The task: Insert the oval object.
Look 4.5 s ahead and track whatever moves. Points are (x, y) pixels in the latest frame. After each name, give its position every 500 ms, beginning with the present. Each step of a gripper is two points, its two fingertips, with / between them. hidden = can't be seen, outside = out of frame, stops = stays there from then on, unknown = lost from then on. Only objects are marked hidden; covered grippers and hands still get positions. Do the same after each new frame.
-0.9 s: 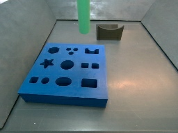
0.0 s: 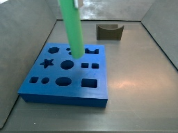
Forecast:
green oval peg: (72, 25) (64, 32) (56, 39) (54, 40) (53, 43) (58, 54) (57, 59) (59, 65) (61, 70) (61, 73)
gripper: (78, 6)/(63, 5) (70, 19)/(59, 16) (59, 27)/(54, 21) (53, 29)/(54, 21) (47, 38)/(55, 28) (55, 48)/(62, 39) (48, 51)/(56, 41) (54, 55)/(61, 45) (57, 67)/(63, 57) (58, 70)/(64, 59)

